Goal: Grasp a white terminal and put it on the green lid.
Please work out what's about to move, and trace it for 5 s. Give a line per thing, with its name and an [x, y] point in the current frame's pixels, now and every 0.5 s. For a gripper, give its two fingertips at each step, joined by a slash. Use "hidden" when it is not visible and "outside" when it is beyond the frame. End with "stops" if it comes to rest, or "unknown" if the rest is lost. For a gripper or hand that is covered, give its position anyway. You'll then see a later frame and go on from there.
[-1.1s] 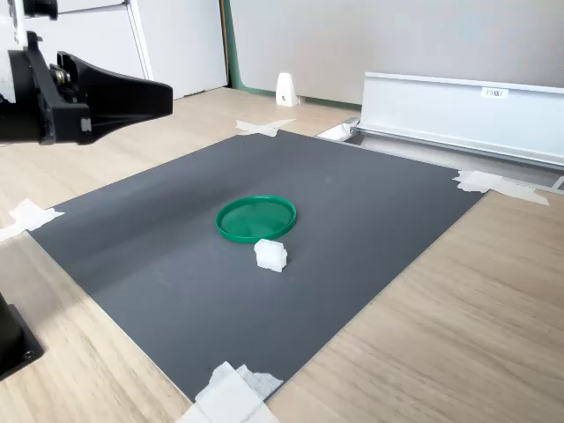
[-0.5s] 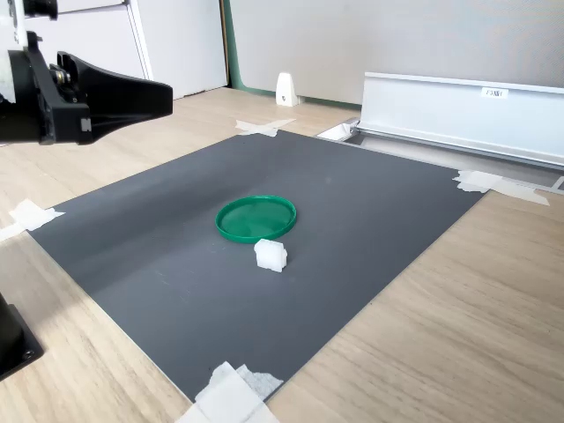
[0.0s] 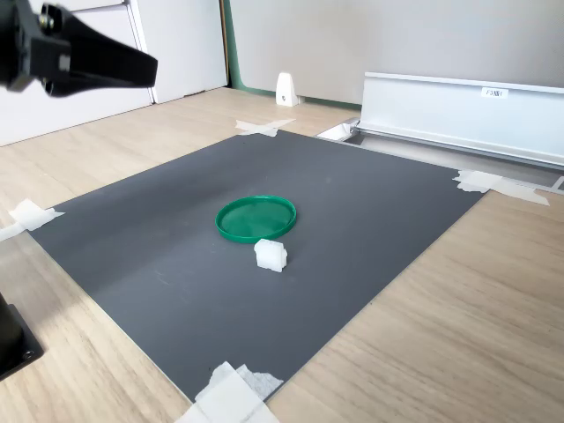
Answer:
white terminal block: [271, 255] [271, 255] [271, 255] [271, 255] [271, 255] [271, 255] [271, 255] [271, 255] [266, 235] [258, 203] [250, 171]
gripper: [148, 74]/[148, 74] [208, 38]/[208, 38] [223, 111]/[228, 110] [232, 128]/[294, 129] [233, 154]/[306, 150] [231, 200]/[299, 204] [241, 222]/[308, 227] [248, 242]/[313, 248] [251, 247]/[309, 255] [263, 254]/[296, 258] [252, 174]/[285, 170]

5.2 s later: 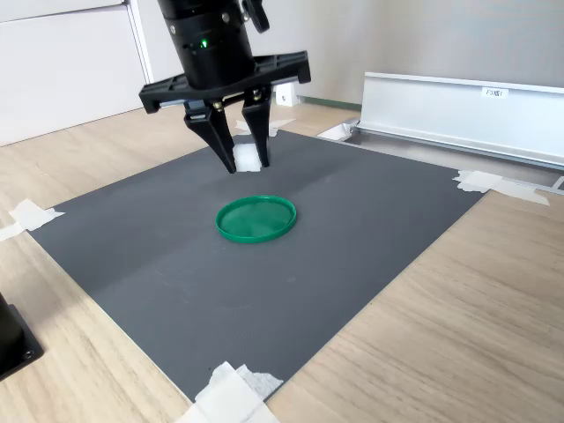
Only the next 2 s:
white terminal block: [247, 158] [253, 187] [258, 206] stops
gripper: [237, 162]/[268, 157] [243, 200]/[273, 196] [234, 208]/[283, 202] [245, 36]/[290, 12] outside

